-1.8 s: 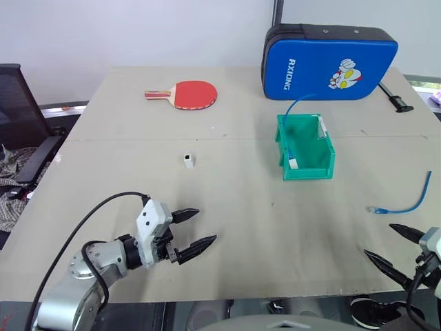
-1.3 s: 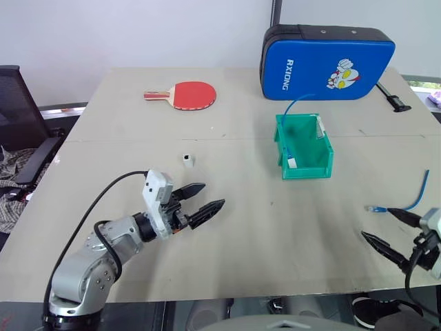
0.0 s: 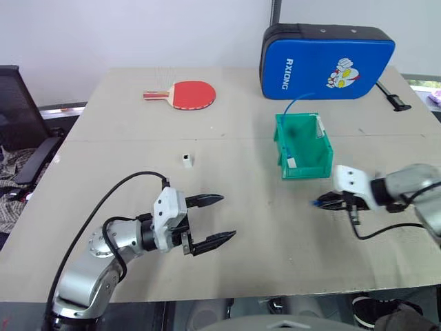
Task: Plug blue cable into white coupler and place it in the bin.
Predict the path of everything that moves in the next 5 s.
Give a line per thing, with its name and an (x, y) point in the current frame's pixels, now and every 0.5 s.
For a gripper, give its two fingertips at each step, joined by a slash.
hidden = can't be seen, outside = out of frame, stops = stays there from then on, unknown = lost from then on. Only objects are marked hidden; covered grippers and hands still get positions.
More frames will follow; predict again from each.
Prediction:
blue network cable: (356, 194) (322, 196) (322, 196) (321, 193) (317, 190) (312, 186) (316, 183) (322, 179) (328, 172) stops
left gripper: (225, 197)/(237, 231) (232, 192)/(244, 225) (267, 189)/(276, 219) (279, 199)/(283, 211) (281, 201)/(282, 204) (280, 199)/(280, 201) (278, 200)/(279, 203) (249, 190)/(256, 195) (202, 169)/(218, 178) (185, 162)/(201, 172) (187, 155)/(199, 166)
right gripper: (316, 199)/(316, 206) (285, 191)/(284, 217) (345, 208)/(333, 243) (350, 213)/(334, 248) (335, 213)/(320, 235) (305, 198)/(294, 209) (290, 191)/(283, 198) (290, 189)/(286, 194) (295, 182)/(291, 186) stops

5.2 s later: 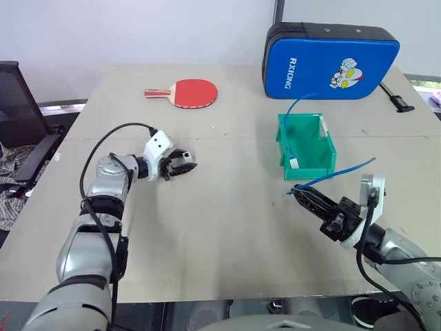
blue network cable: (330, 176) (336, 172) (318, 146) (298, 146) (282, 146) (274, 144) (275, 145) (285, 147) (298, 148) (331, 112) (329, 113)
white coupler: (188, 159) (210, 171) (260, 192) (261, 193) (261, 194) (262, 194) (265, 195) (271, 195) (277, 194) (299, 156) (312, 156)
blue cable with white coupler: (288, 128) (288, 128) (288, 128) (288, 128) (288, 128) (288, 128) (288, 128) (288, 128) (288, 128) (288, 128) (297, 127)
left gripper: (187, 152)/(198, 164) (214, 169)/(220, 177) (265, 189)/(267, 201) (265, 189)/(267, 202) (265, 190)/(267, 203) (265, 190)/(268, 203) (268, 191)/(270, 204) (268, 190)/(271, 206) (260, 188)/(265, 209) (240, 178)/(253, 199) (230, 172)/(247, 191)
right gripper: (295, 185)/(291, 190) (298, 185)/(294, 191) (278, 181)/(276, 190) (270, 183)/(269, 191) (263, 183)/(263, 191) (261, 184)/(262, 193) (264, 185)/(264, 197) (268, 183)/(267, 198) (272, 179)/(271, 189) (297, 138)/(295, 142) (320, 122)/(303, 133)

